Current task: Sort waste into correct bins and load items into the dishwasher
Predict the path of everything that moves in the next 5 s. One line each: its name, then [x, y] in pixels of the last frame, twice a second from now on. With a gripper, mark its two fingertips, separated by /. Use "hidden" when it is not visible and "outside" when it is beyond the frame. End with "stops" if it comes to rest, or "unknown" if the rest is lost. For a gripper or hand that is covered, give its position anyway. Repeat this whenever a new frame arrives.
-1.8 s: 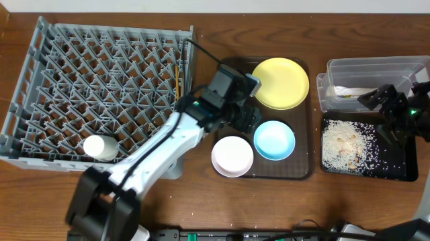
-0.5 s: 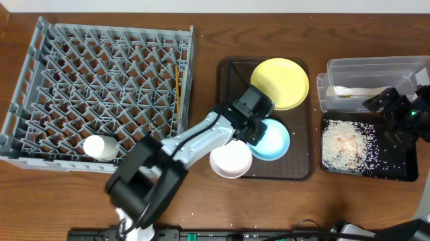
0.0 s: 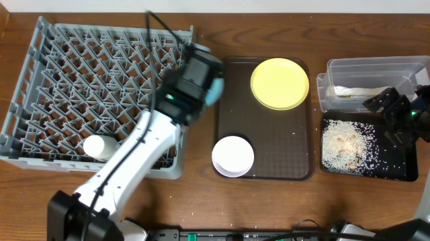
light blue bowl: [210, 87] [185, 75] [161, 62] [145, 54] [149, 55] [157, 59] [160, 65] [163, 71] stops
pale pink bowl: [232, 157] [232, 157] [232, 157] [232, 157] [232, 157] [232, 157] [232, 157] [232, 157] [238, 154] [248, 150] [258, 146]
robot's left gripper: [167, 72]/[169, 72] [126, 49]/[127, 49] [133, 53]/[134, 53] [132, 48]/[133, 48] [137, 52]/[138, 53] [152, 52]/[160, 56] [161, 63]/[170, 68] [194, 80]/[211, 89] [227, 124]/[228, 125] [251, 154]/[252, 155] [271, 122]/[278, 126]

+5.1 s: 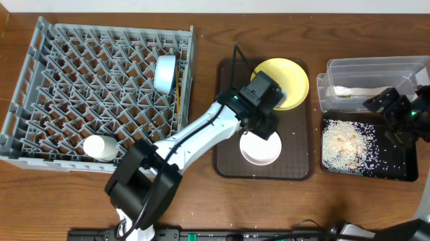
pale pink bowl: [260, 145] [258, 145] [256, 144] [250, 143] [224, 136] [165, 111] [133, 97] [138, 100] [157, 106] [159, 114] [160, 118]
robot's left gripper: [259, 124]/[272, 131] [233, 133]/[246, 139] [241, 135]/[242, 136] [238, 138]/[242, 140] [209, 112]/[210, 112] [128, 84]/[129, 84] [120, 99]/[122, 99] [127, 101]/[128, 102] [148, 105]/[155, 108] [155, 116]/[169, 121] [194, 104]/[217, 107]

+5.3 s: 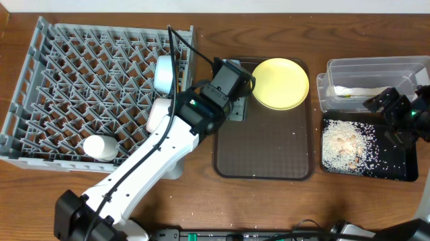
yellow plate: [279, 84] [279, 84] [277, 88] [270, 99] [264, 110] [250, 117] [255, 106] [252, 111] hidden hidden hidden
robot's left gripper: [218, 96]/[242, 99] [212, 92]/[236, 93] [212, 92]/[236, 94] [212, 94]/[235, 96] [210, 95]/[235, 98] [209, 95]/[235, 100] [215, 97]/[241, 102] [232, 100]/[235, 101] [158, 70]/[162, 70] [120, 67]/[124, 68] [132, 69]/[136, 71]
robot's right gripper: [365, 103]/[386, 131] [356, 92]/[370, 112] [288, 101]/[303, 117] [280, 110]/[291, 122] [288, 127]/[288, 127] [278, 119]/[278, 119] [280, 105]/[280, 105] [278, 102]/[290, 101] [355, 86]/[376, 104] [365, 87]/[386, 109] [365, 88]/[386, 109]

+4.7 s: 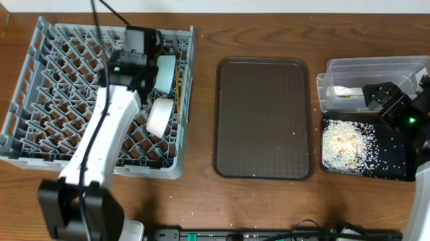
robot's left gripper: [127, 68]/[131, 69] [126, 67]/[143, 74] [127, 63]/[161, 71] [141, 76]/[178, 77] [142, 79]/[179, 80] [142, 79]/[179, 79] [142, 79]/[179, 79] [142, 79]/[179, 79] [143, 79]/[180, 80] [143, 79]/[180, 80] [137, 83]/[175, 83]
robot's right gripper: [365, 87]/[386, 109] [365, 88]/[386, 109] [364, 88]/[386, 109] [294, 94]/[326, 97] [279, 93]/[311, 90] [288, 100]/[323, 97] [313, 129]/[355, 120] [306, 144]/[344, 136] [302, 142]/[339, 134] stops

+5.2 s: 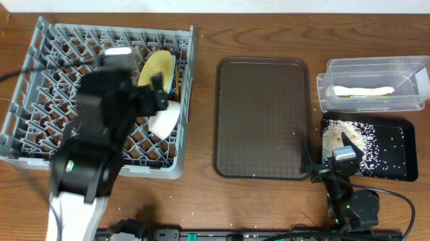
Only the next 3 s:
robot's left gripper: [119, 77]/[159, 74] [96, 105]/[138, 105] [99, 134]/[139, 132] [110, 135]/[145, 132] [113, 138]/[147, 136] stops

